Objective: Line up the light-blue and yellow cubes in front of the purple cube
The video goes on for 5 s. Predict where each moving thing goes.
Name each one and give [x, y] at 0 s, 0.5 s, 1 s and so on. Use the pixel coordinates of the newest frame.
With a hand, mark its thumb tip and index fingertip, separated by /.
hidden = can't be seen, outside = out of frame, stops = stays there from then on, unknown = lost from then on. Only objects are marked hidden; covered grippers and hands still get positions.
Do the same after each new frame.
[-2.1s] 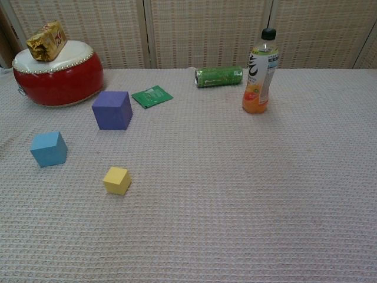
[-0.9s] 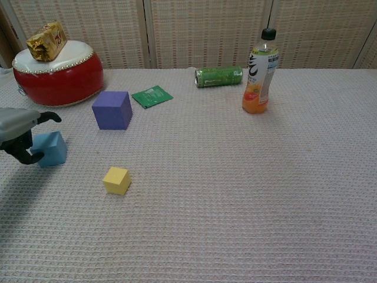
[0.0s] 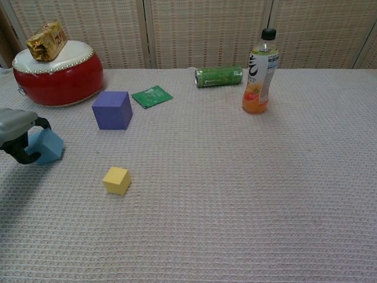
light-blue cube: [45, 146] [64, 129] [94, 134] [98, 132] [103, 131] [104, 133] [106, 134] [106, 132] [110, 130] [118, 136] [118, 136]
robot hand: [39, 154]/[49, 130] [58, 137]/[71, 114] [89, 141]/[107, 120] [93, 139]/[109, 116] [97, 138]/[114, 116] [98, 140]/[116, 118] [100, 141]/[119, 116] [94, 145]/[115, 120] [70, 165]/[92, 141] [76, 170]/[98, 147] [95, 173]/[119, 149]

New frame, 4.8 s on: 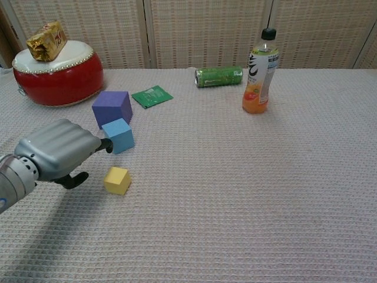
light-blue cube: [118, 136] [118, 136] [116, 136] [115, 131] [114, 132] [114, 132] [114, 130] [112, 127] stops
robot hand: [87, 175]/[110, 151] [107, 172]/[132, 146] [91, 170]/[113, 145] [90, 167]/[112, 141] [90, 168]/[110, 143] [94, 170]/[114, 145] [94, 168]/[119, 136] [91, 167]/[114, 136] [96, 169]/[118, 143] [103, 154]/[133, 122] [98, 154]/[125, 125]

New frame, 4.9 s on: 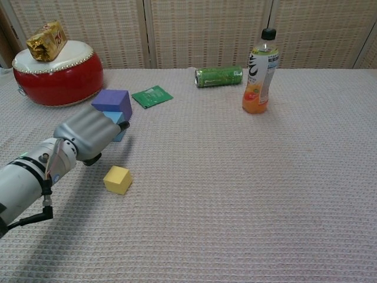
light-blue cube: [111, 126] [105, 126] [102, 125] [99, 124] [98, 124] [97, 124] [97, 124] [98, 124] [99, 123] stops
robot hand: [100, 154]/[128, 125] [91, 151]/[115, 125] [88, 149]/[112, 124] [86, 148]/[109, 123] [91, 148]/[115, 121] [78, 151]/[104, 124] [68, 153]/[94, 127] [74, 154]/[100, 129] [78, 152]/[102, 129] [88, 152]/[113, 126] [94, 156]/[121, 129]

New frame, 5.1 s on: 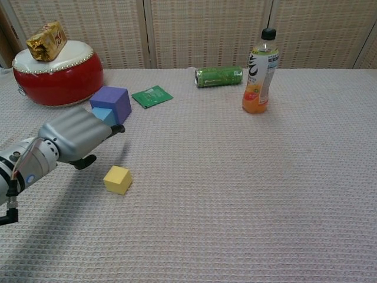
yellow cube: [118, 180] [118, 180] [118, 180] [116, 181] [98, 160] [86, 138] [89, 137] [95, 141] stops
robot hand: [95, 157]/[123, 130] [78, 173]/[109, 136] [102, 192]/[128, 157] [107, 190]/[122, 167] [90, 167]/[102, 147] [79, 144]/[89, 126] [82, 141]/[92, 125] [83, 140]/[97, 128] [86, 144]/[105, 127] [82, 172]/[108, 150] [71, 174]/[97, 151]

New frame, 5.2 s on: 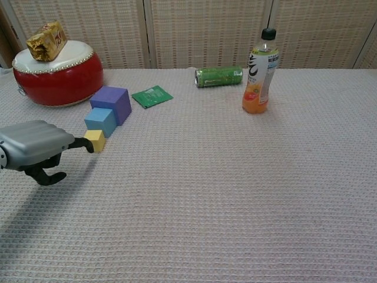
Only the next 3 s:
robot hand: [65, 175]/[91, 152] [64, 174]/[93, 148] [66, 172]/[94, 145] [65, 169]/[91, 143] [68, 170]/[94, 144] stops

